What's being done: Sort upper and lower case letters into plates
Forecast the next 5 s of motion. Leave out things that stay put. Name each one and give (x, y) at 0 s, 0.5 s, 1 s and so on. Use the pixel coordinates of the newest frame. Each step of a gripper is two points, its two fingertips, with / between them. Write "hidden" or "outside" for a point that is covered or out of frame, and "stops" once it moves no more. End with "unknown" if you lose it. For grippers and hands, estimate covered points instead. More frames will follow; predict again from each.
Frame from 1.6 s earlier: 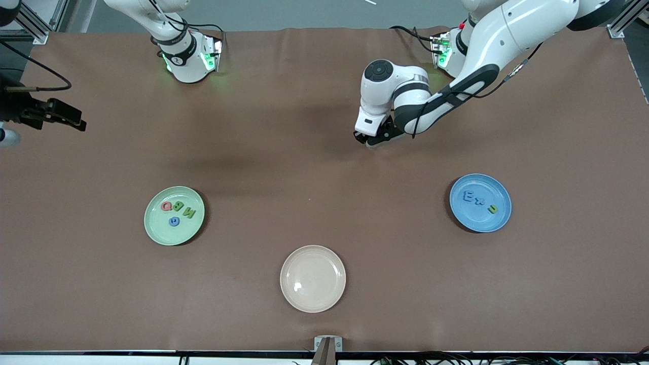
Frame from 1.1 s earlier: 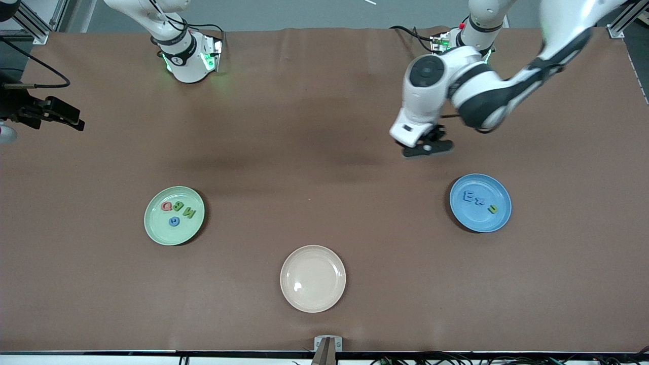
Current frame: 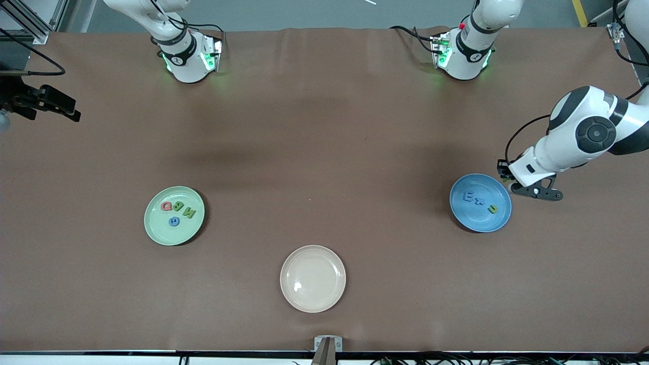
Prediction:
robot's left gripper: (503, 175)/(512, 177) (495, 185)/(503, 187) (493, 190)/(501, 191) (489, 191)/(496, 192) (480, 190)/(497, 194) (485, 187)/(515, 192) (498, 185)/(531, 190) (513, 170)/(550, 175) (527, 148)/(565, 156) (544, 148)/(582, 147) (544, 152)/(579, 145)

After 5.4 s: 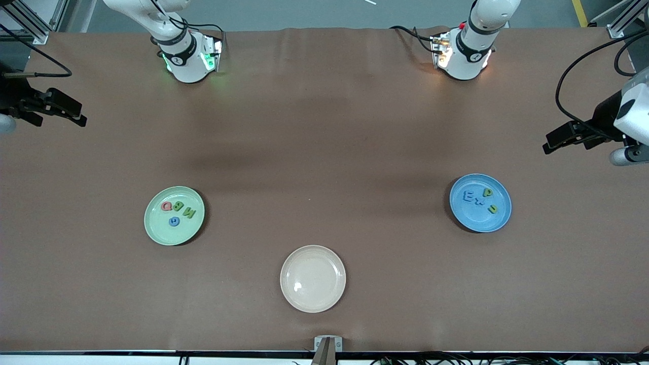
robot's left gripper: (546, 151)/(583, 146) (571, 142)/(612, 137) (579, 144)/(620, 138) (579, 145)/(620, 140) (581, 147)/(621, 142) (569, 151)/(611, 146) (568, 151)/(610, 146) (568, 151)/(610, 146) (568, 151)/(610, 146) stops

